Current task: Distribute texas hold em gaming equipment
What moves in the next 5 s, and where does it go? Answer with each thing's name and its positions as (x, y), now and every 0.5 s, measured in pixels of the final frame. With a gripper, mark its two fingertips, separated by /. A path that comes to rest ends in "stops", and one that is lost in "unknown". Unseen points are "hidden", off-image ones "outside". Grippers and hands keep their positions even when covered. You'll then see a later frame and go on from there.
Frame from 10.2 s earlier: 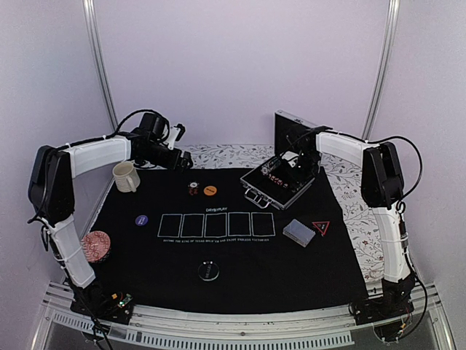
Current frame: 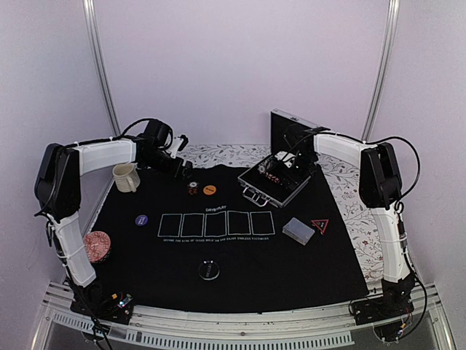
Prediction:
stack of poker chips: hidden hidden hidden hidden hidden (288, 167) (277, 162) (260, 203) (249, 237) stops
left gripper: (186, 179)/(192, 171) (186, 179)/(192, 171) (186, 179)/(192, 171) (186, 179)/(192, 171) (186, 179)/(192, 171) (185, 174)/(192, 167) (179, 174)/(192, 164) (195, 215)/(208, 206) (213, 252)/(226, 243) (230, 256)/(241, 246) (238, 251)/(247, 238)
right gripper: (287, 179)/(296, 184) (287, 179)/(296, 184) (287, 180)/(296, 185) (289, 180)/(298, 184) (289, 178)/(298, 182) (284, 166)/(294, 171) (272, 160)/(281, 164) (255, 201)/(262, 208) (244, 233)/(250, 243) stops

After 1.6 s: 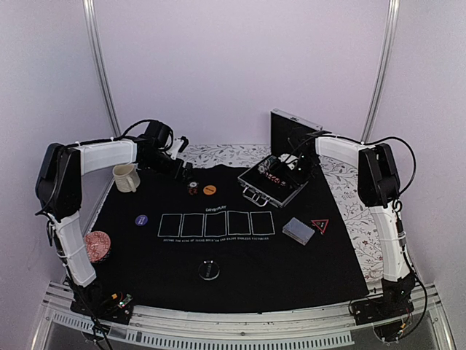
stack of poker chips: hidden hidden (286, 166) (273, 169) (256, 214) (249, 239) stops
left gripper: (186, 179)/(192, 171) (186, 178)/(192, 170) (184, 174)/(192, 166) (181, 182)/(195, 172) (199, 226)/(212, 216) (218, 256)/(231, 248) (233, 254)/(244, 243) (238, 250)/(247, 237) stops
right gripper: (289, 179)/(298, 184) (288, 176)/(297, 180) (282, 164)/(291, 169) (269, 167)/(277, 172) (251, 211)/(258, 219) (244, 235)/(250, 245) stops

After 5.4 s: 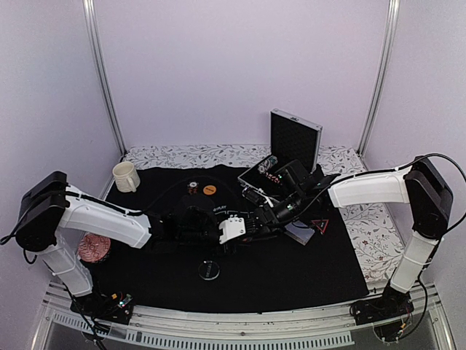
stack of poker chips: (247, 238) (247, 238) (247, 238) (247, 238) (246, 239) (244, 241) (243, 242) (240, 246) (235, 249) (221, 239) hidden
left gripper: (241, 248)/(247, 236) (241, 247)/(247, 235) (242, 246)/(247, 235) (243, 244)/(247, 235) (243, 245)/(247, 235) (241, 247)/(247, 237) (241, 247)/(247, 238) (236, 252)/(245, 244) (230, 255)/(241, 247) (217, 246)/(228, 238) (190, 230)/(201, 222)
right gripper: (242, 232)/(248, 242) (242, 232)/(248, 242) (242, 232)/(248, 242) (242, 232)/(248, 242) (241, 233)/(247, 244) (239, 235)/(246, 246) (239, 234)/(246, 247) (240, 231)/(249, 245) (241, 228)/(250, 241) (249, 216)/(254, 228) (260, 208)/(261, 219)

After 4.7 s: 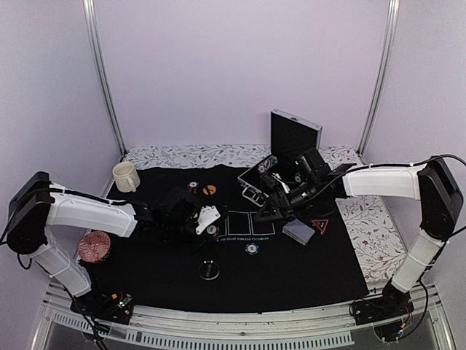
left gripper: (208, 239)/(219, 231) (176, 223)/(187, 215) (153, 210)/(163, 202) (151, 205)/(160, 198) (147, 209)/(158, 204) stops
right gripper: (255, 209)/(257, 222) (263, 207)/(265, 217) (270, 204)/(271, 213) (273, 203)/(275, 210) (275, 202)/(276, 209) (275, 201)/(276, 209) stops

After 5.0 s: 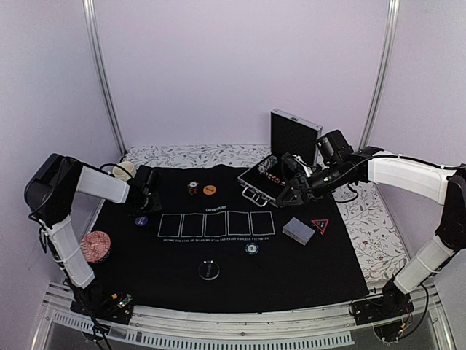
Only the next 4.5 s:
left gripper: (144, 209)/(158, 206) (140, 212)/(165, 206) (141, 207)/(165, 202) (143, 201)/(164, 196) (146, 195)/(162, 190) (148, 190)/(161, 185) (148, 190)/(161, 186) (148, 191)/(162, 186) stops
right gripper: (276, 198)/(278, 206) (277, 198)/(279, 206) (270, 209)/(274, 216) (261, 223)/(268, 229) (253, 236)/(262, 243) (245, 248)/(257, 253) stops

